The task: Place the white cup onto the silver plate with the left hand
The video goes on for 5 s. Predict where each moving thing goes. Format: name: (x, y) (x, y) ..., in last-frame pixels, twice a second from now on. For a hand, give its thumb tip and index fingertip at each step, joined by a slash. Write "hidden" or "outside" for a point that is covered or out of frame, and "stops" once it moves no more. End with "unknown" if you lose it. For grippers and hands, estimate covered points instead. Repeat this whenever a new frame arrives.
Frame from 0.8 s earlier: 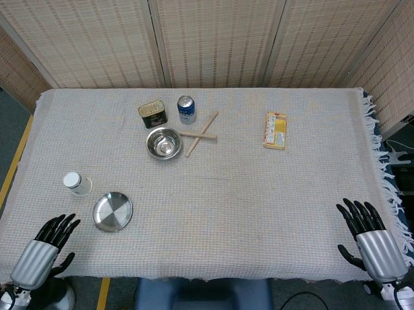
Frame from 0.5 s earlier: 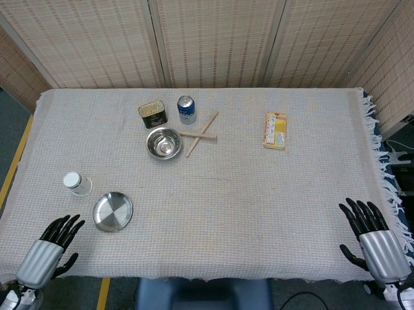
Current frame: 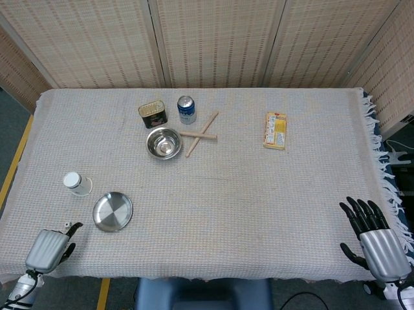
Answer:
small white die: (68, 225) (68, 225) (68, 225) (68, 225) (88, 216) (104, 209) (109, 213) (109, 220) stops
left robot hand: (74, 244)/(82, 224) (71, 237)/(76, 221) (69, 231)/(72, 219) (69, 229)/(71, 220) (88, 221)/(91, 211) (103, 214)/(107, 204) (105, 210)/(111, 196) (90, 198)/(94, 171) (77, 192)/(79, 162) (75, 191)/(78, 169) (78, 192)/(81, 175)

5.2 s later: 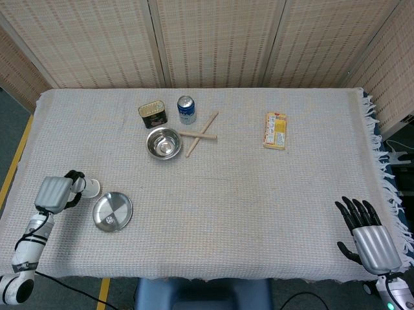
white paper cup: (86, 187) (104, 217) (106, 207) (108, 209) (107, 213) (104, 205) (111, 217) (105, 208) (102, 204) (85, 194) (82, 195)
left robot hand: (80, 194)/(83, 176) (96, 224)/(103, 206) (99, 214)/(106, 197) (101, 216)/(108, 199) (100, 220)/(107, 203) (98, 212)/(105, 194) (104, 223)/(113, 205) (98, 215)/(105, 197) (95, 212)/(102, 194) (79, 202)/(85, 184) (76, 201)/(82, 175)

